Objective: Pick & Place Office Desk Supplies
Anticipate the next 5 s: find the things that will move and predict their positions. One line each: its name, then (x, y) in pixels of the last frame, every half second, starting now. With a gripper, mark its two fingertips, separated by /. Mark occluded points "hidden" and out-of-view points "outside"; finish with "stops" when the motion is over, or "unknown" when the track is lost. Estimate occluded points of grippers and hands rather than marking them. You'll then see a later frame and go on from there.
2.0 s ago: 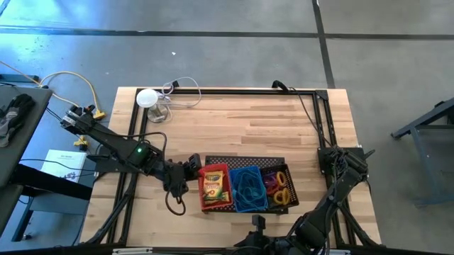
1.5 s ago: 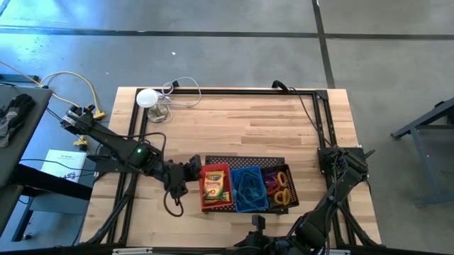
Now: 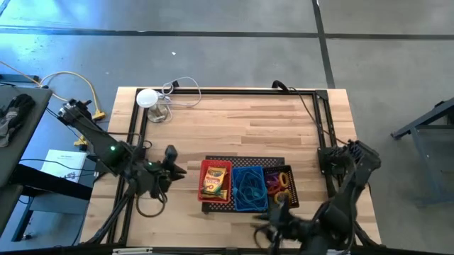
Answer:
robot's left gripper: (189, 173)/(187, 176) (169, 163)/(168, 167) (169, 163)/(168, 167) (170, 159)/(169, 163) (173, 157)/(172, 161) (173, 157)/(172, 161) (172, 157)/(172, 162) (162, 131)/(162, 136) (152, 123)/(152, 126) (150, 122)/(151, 125) (155, 127)/(155, 130)
robot's right gripper: (247, 229)/(248, 223) (277, 201)/(278, 201) (284, 201)/(284, 201) (306, 171)/(306, 171) (306, 182)/(306, 182) (292, 188)/(292, 188) (293, 188)/(293, 188) (302, 166)/(302, 166) (301, 137)/(301, 137) (301, 132)/(301, 132) (288, 147)/(288, 147)

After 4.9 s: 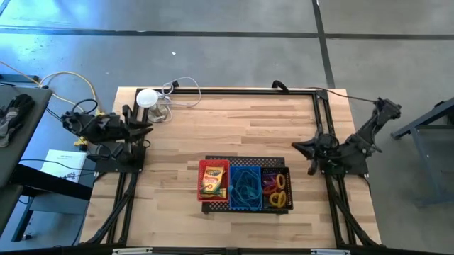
robot's left gripper: (154, 126)/(155, 129) (160, 132)/(161, 136) (162, 137)/(162, 140) (163, 138)/(162, 142) (164, 142)/(163, 145) (172, 150)/(171, 153) (176, 158)/(175, 161) (177, 151)/(177, 154) (178, 152)/(178, 155) (177, 151)/(178, 155) (176, 138)/(177, 141)
robot's right gripper: (292, 143)/(292, 143) (281, 150)/(281, 150) (283, 149)/(283, 149) (287, 144)/(287, 144) stops

